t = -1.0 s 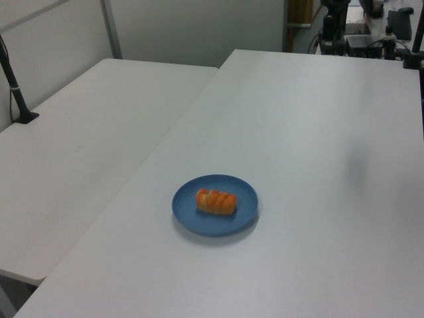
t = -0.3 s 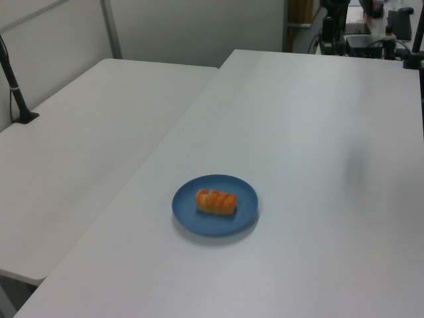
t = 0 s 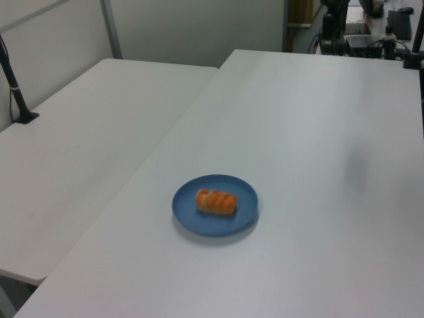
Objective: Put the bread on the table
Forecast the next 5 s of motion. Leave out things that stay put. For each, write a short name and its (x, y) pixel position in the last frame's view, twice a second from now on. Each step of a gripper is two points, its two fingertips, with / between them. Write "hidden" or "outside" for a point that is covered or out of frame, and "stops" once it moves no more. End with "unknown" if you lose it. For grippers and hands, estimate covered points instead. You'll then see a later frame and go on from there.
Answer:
golden bread roll: (216, 202) (216, 202) (216, 202) (216, 202) (216, 202) (216, 202) (216, 202) (216, 202) (216, 202) (212, 201) (211, 182)
gripper: (337, 38)/(329, 52) (324, 39)/(317, 52) (279, 64)/(269, 78) (239, 112)/(229, 129) (228, 160)/(220, 181) (223, 182)/(213, 203) (221, 185)/(210, 206) (219, 189)/(209, 209) (217, 194)/(210, 210) (213, 198)/(209, 207) (210, 174)/(206, 181)

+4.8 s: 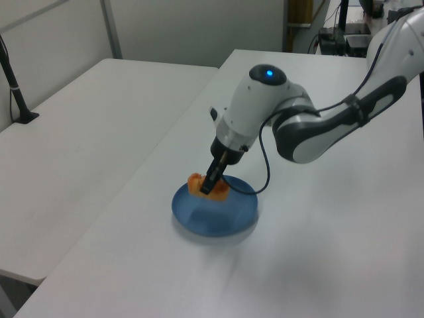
golden bread roll: (209, 187) (217, 171) (245, 172) (293, 200) (318, 223) (323, 234) stops
gripper: (209, 184)/(205, 192) (216, 162)/(211, 169) (241, 167)/(237, 175) (297, 196)/(295, 206) (320, 220)/(317, 231) (324, 226)/(319, 244) (324, 218)/(316, 246) (307, 176)/(297, 202) (290, 103)/(280, 123) (315, 56)/(308, 71) (336, 40)/(328, 52)

